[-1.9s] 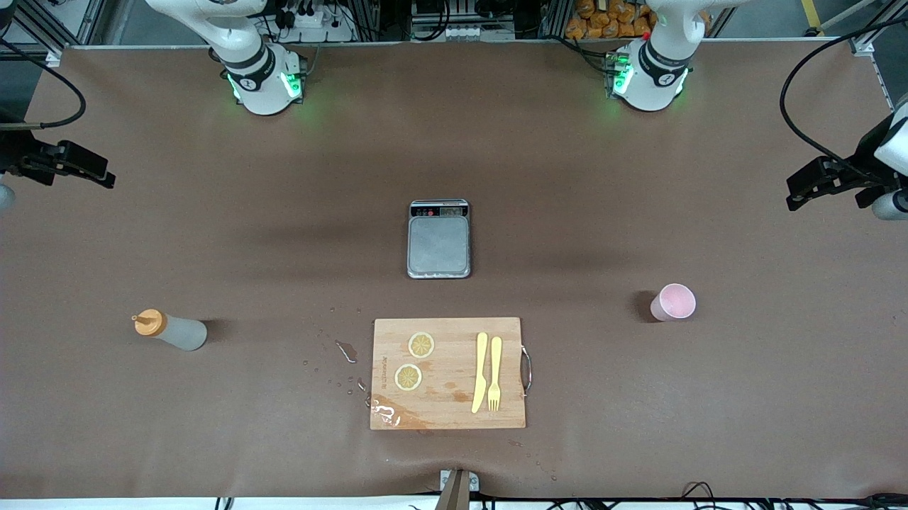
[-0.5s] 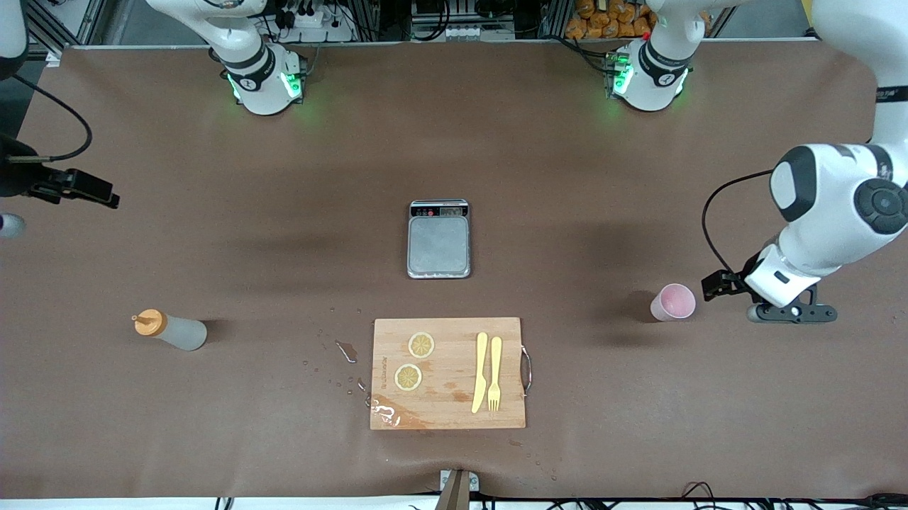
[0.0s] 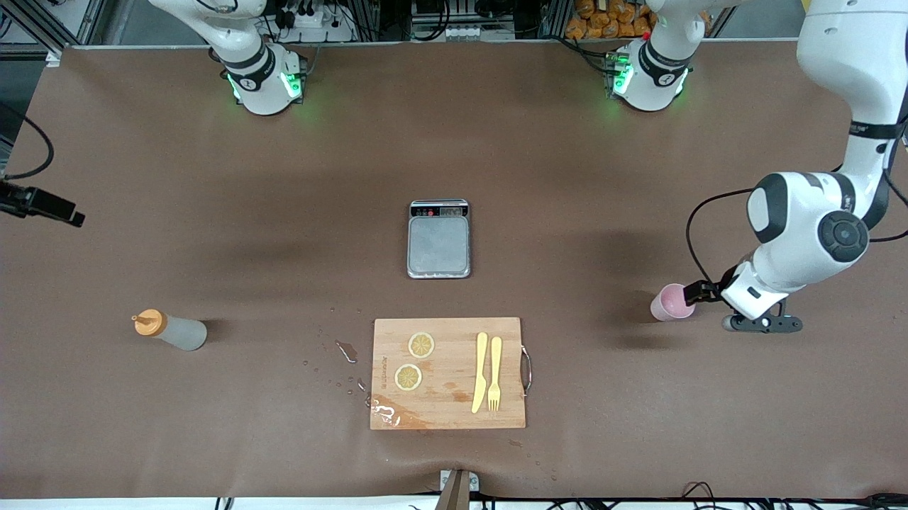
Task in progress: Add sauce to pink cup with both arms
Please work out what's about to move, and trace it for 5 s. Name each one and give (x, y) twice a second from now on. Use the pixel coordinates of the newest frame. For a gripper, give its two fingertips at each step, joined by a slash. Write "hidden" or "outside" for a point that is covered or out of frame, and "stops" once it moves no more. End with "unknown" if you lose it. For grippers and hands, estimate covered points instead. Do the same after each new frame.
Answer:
pink cup: (674, 302) (673, 302) (670, 303) (648, 297) (592, 273) (515, 241) (461, 225) (442, 229) (443, 237) stops
robot's left gripper: (689, 303)/(729, 304) (683, 303)/(708, 304) (687, 304)/(688, 304) (671, 305)/(672, 305) (605, 275)/(606, 276) (528, 237)/(529, 237) (470, 218)/(471, 218) (453, 228)/(454, 228) (456, 234)/(457, 234) (452, 240)/(481, 237) (531, 243)/(577, 228)
robot's right gripper: (28, 213)/(80, 222) (31, 245)/(80, 248) (41, 274)/(88, 266) (23, 273)/(64, 254) (63, 289)/(91, 259) (68, 298)/(93, 265) (81, 306)/(104, 271) (97, 321)/(117, 284) (122, 338)/(141, 301) (138, 352)/(159, 314) (144, 352)/(164, 314)

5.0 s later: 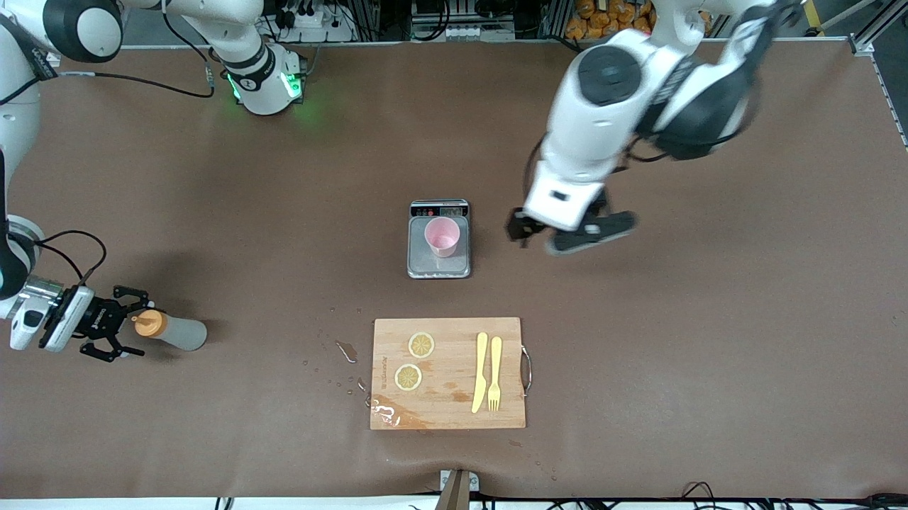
sauce bottle with orange cap: (172, 330) (172, 330) (172, 330) (177, 325) (177, 326) (189, 318) (213, 299) (257, 277) (295, 257) (320, 238) (341, 218)
robot's left gripper: (523, 243)/(570, 228) (690, 270)/(740, 254) (774, 254)/(831, 244) (772, 236)/(833, 228) (771, 222)/(831, 217) (767, 218)/(827, 214) (768, 217)/(827, 213) (768, 216)/(827, 211) (769, 216)/(828, 211) (775, 216)/(834, 210) (779, 216)/(837, 210)
robot's right gripper: (144, 352)/(163, 314) (148, 347)/(167, 309) (158, 342)/(175, 304) (170, 335)/(180, 308) (170, 334)/(177, 316) (186, 327)/(190, 311) (214, 306)/(213, 289) (266, 284)/(264, 266) (279, 265)/(280, 248) (311, 239)/(314, 222) (338, 221)/(341, 204)

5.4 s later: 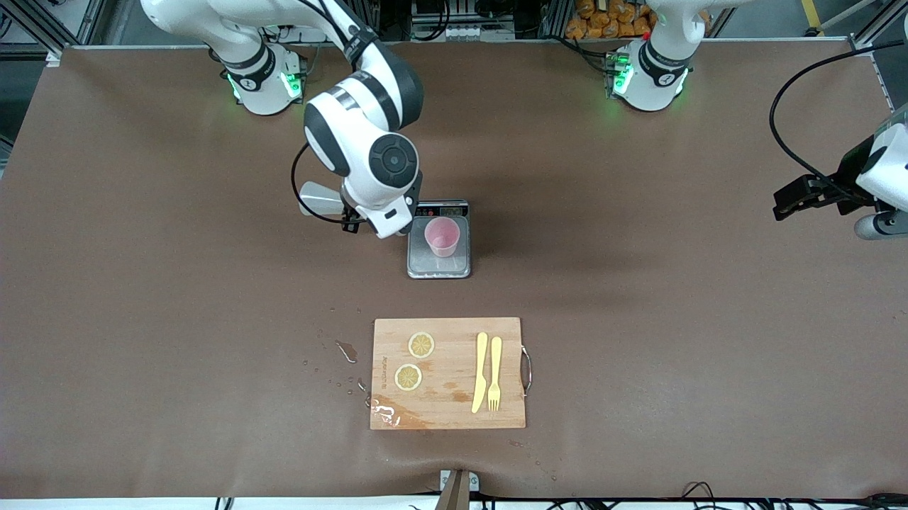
sauce bottle with orange cap: (342, 204) (346, 207) (355, 210) (356, 214) (349, 222) (330, 235) (287, 262) (244, 288) (213, 306) (195, 316) (198, 323)
robot's right gripper: (346, 212)/(350, 196) (356, 216)/(358, 199) (362, 218)/(364, 202) (371, 225)/(373, 210) (364, 234)/(369, 218) (343, 238)/(350, 223) (291, 254)/(302, 240) (249, 286)/(261, 272) (186, 313)/(198, 297) (191, 323)/(200, 307) (194, 331)/(201, 315)

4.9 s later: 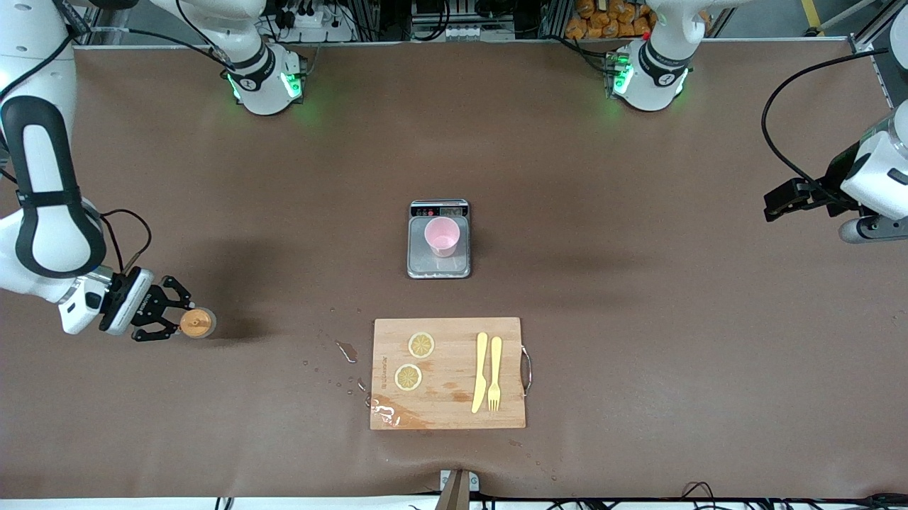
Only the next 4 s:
sauce bottle with orange cap: (199, 323) (194, 322) (190, 322) (185, 321) stops
robot's left gripper: (769, 217)/(827, 212) (769, 217)/(827, 212) (772, 213)/(830, 208) (772, 207)/(830, 202) (771, 207)/(829, 202) (760, 206)/(818, 202) (763, 201)/(821, 197) (764, 200)/(822, 196) (768, 192)/(828, 188)
robot's right gripper: (194, 330)/(202, 315) (190, 331)/(197, 316) (187, 333)/(197, 312) (174, 342)/(193, 304) (154, 336)/(171, 296) (112, 326)/(130, 283) (95, 303)/(130, 262) (76, 243)/(128, 231) (26, 188)/(84, 189)

